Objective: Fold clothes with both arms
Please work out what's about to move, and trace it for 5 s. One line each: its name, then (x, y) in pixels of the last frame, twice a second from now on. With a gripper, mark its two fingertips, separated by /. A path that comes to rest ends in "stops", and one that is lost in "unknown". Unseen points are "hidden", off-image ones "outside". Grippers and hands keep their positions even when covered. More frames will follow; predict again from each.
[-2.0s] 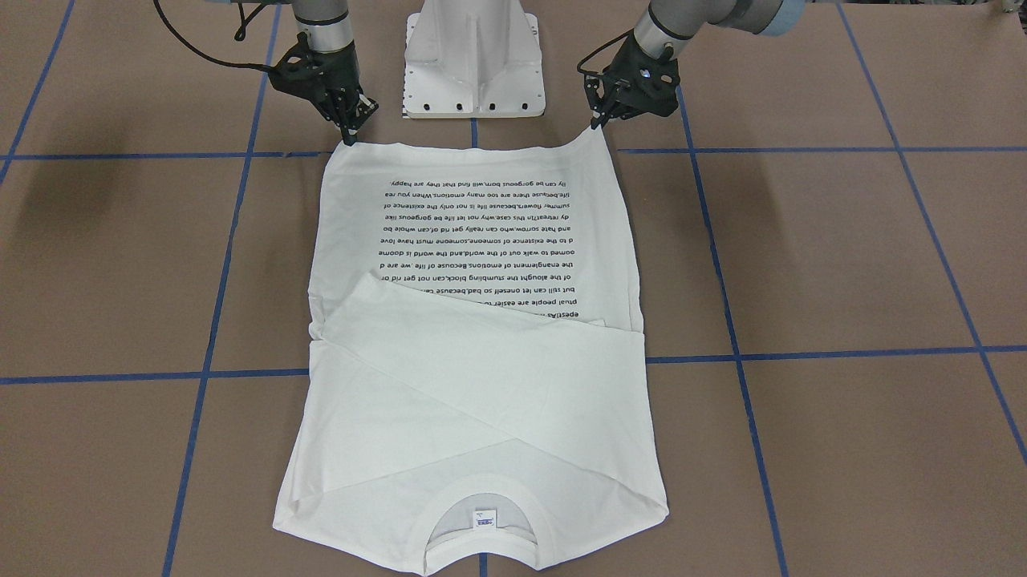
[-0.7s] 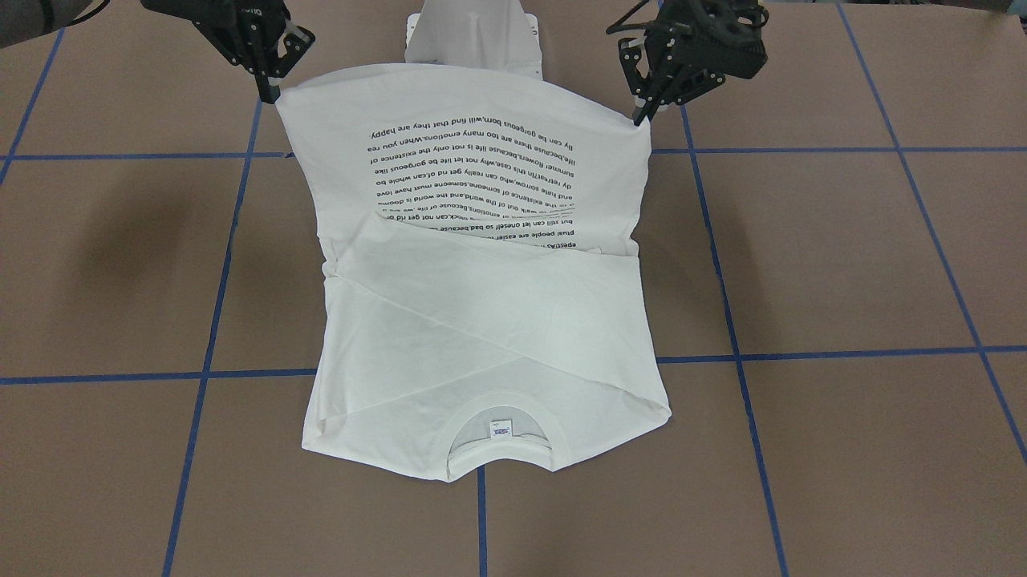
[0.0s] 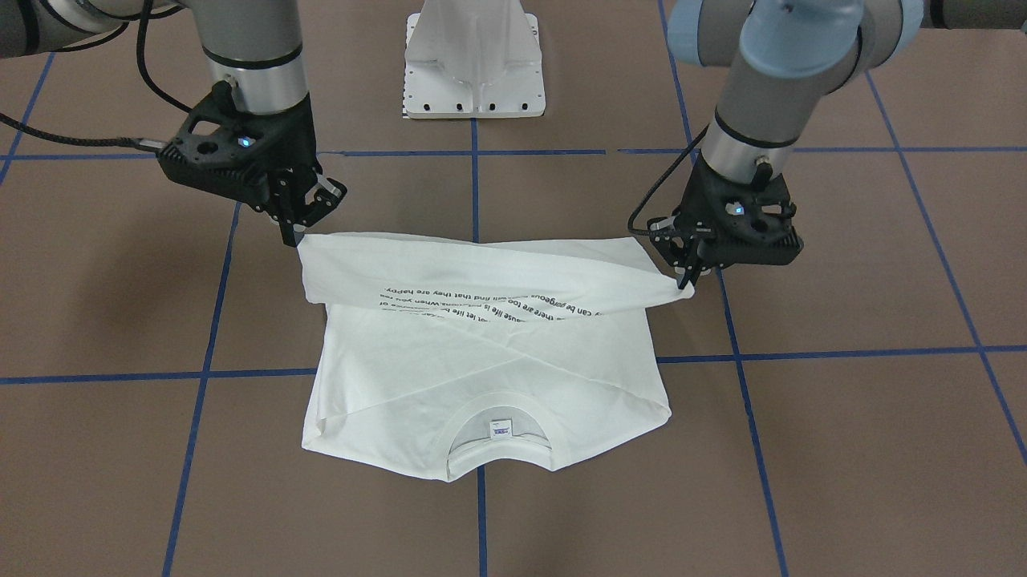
white T-shirt: (488, 353) (492, 359) (495, 364) (496, 365) (497, 365) (497, 365) (497, 365) (497, 365) (530, 365) (582, 364) (620, 390)
robot's left gripper: (685, 279)/(683, 279) (691, 383)/(689, 383) (686, 417)/(684, 417) (688, 409)/(655, 403) (717, 340)/(657, 325) (676, 286)/(624, 275) (660, 277)/(613, 268) (642, 277)/(625, 274) (649, 265)/(648, 265) (738, 297)/(737, 297) (812, 414)/(810, 413)
robot's right gripper: (293, 239)/(293, 239) (307, 357)/(307, 357) (297, 409)/(297, 409) (305, 419)/(276, 412) (321, 421)/(250, 408) (322, 421)/(250, 410) (324, 419)/(252, 409) (326, 419)/(254, 408) (329, 418)/(257, 408) (345, 406)/(273, 397) (378, 383)/(309, 377)

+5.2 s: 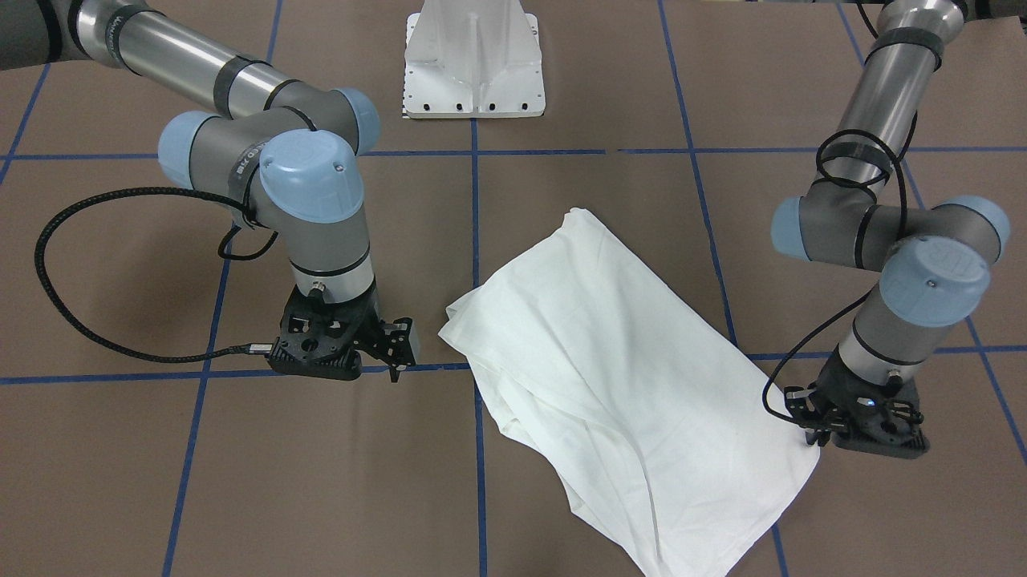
white T-shirt: (632, 404) (633, 404) (634, 404) (634, 404) (634, 404) (623, 402) (592, 395) (563, 388) (556, 371) (558, 348) (558, 348)
robot's left gripper: (817, 439)/(812, 438) (840, 445)/(783, 435) (837, 431)/(769, 420) (833, 427)/(766, 417) (834, 426)/(767, 416) (835, 425)/(767, 415) (834, 424)/(766, 415) (802, 394)/(738, 385) (690, 285)/(638, 277) (620, 199)/(575, 196) (588, 174)/(550, 181)
robot's right gripper: (394, 376)/(327, 368) (467, 342)/(411, 324) (496, 317)/(446, 295) (495, 314)/(449, 293) (493, 311)/(455, 294) (483, 305)/(476, 302) (468, 312)/(466, 311) (402, 312)/(400, 311) (429, 261)/(426, 261) (449, 216)/(447, 216) (450, 214)/(448, 213)

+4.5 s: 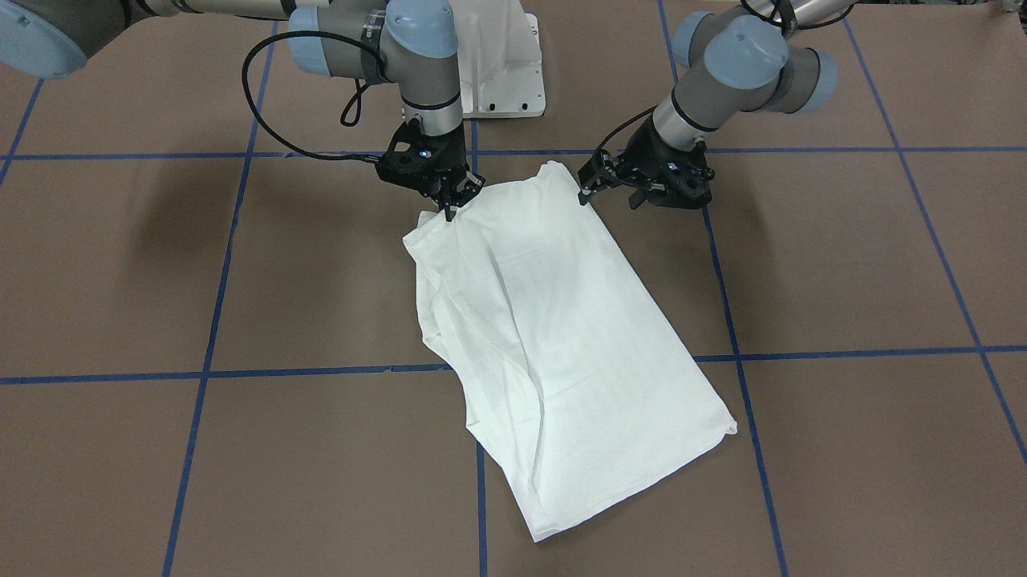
white T-shirt: (558, 348) (558, 348) (557, 348) (531, 315) (500, 274) (476, 232) (469, 206) (473, 234) (477, 261) (478, 275) (479, 277)
robot's left gripper: (620, 198)/(574, 196) (588, 174)/(550, 181) (574, 166)/(545, 173) (555, 169)/(554, 169) (543, 143)/(542, 143) (534, 61)/(533, 61) (544, 63)/(542, 63) (559, 153)/(558, 153) (569, 239)/(567, 239) (577, 304)/(575, 304) (604, 306)/(566, 307)
robot's right gripper: (449, 216)/(447, 215) (450, 214)/(448, 213) (450, 214)/(447, 213) (448, 214)/(445, 213) (432, 170)/(429, 170) (405, 75)/(402, 74) (397, 88)/(394, 87) (408, 155)/(405, 154) (426, 243)/(423, 242) (436, 312)/(433, 311) (451, 329)/(418, 321)

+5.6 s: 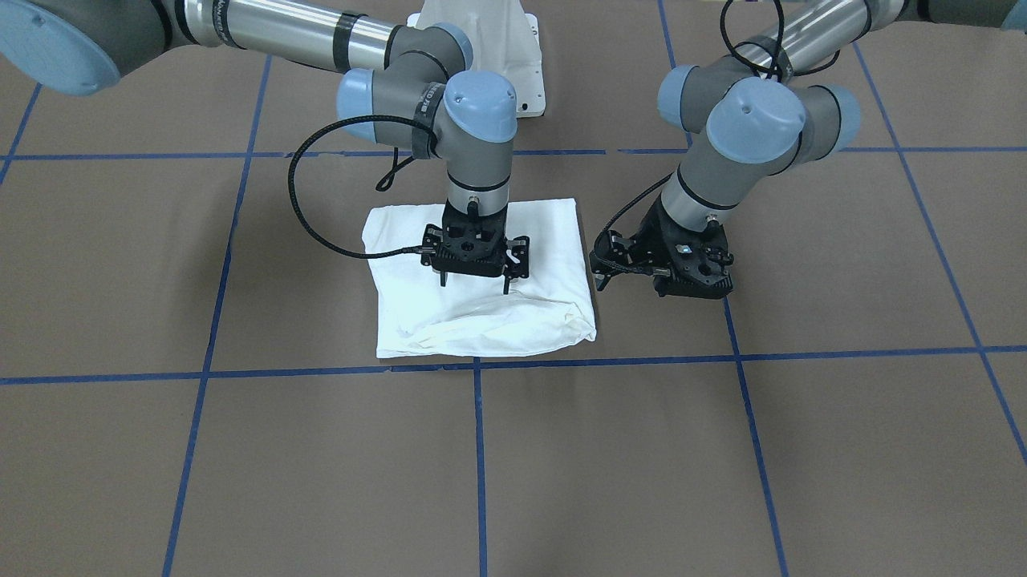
robot's left gripper: (657, 292)/(601, 286) (660, 292)/(604, 286) (661, 292)/(604, 286) (658, 289)/(601, 284) (628, 277)/(574, 275) (607, 276)/(553, 277) (621, 307)/(567, 314) (659, 373)/(605, 389) (707, 372)/(644, 377) (835, 315)/(761, 302) (1017, 259)/(938, 240)
robot's right gripper: (501, 292)/(444, 285) (509, 280)/(455, 278) (494, 346)/(437, 337) (423, 427)/(359, 413) (400, 426)/(329, 429) (383, 410)/(312, 420) (382, 409)/(312, 419) (379, 408)/(309, 418) (355, 403)/(285, 415) (178, 407)/(101, 430) outside

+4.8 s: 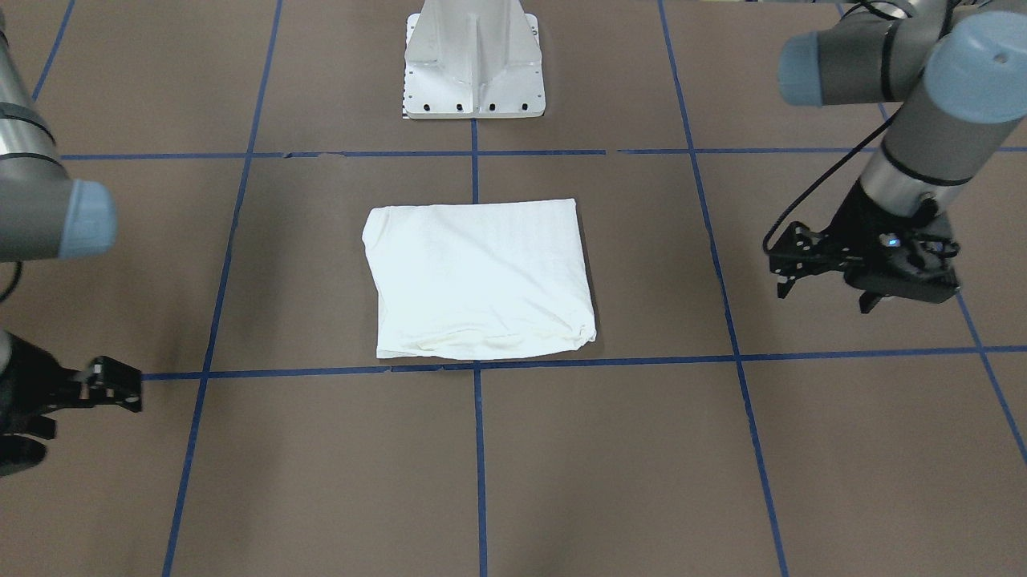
robot's left gripper: (933, 286)/(855, 269) outside/(998, 208) outside/(1020, 189) outside outside stops
robot's right gripper: (40, 382)/outside outside outside outside outside outside outside stops

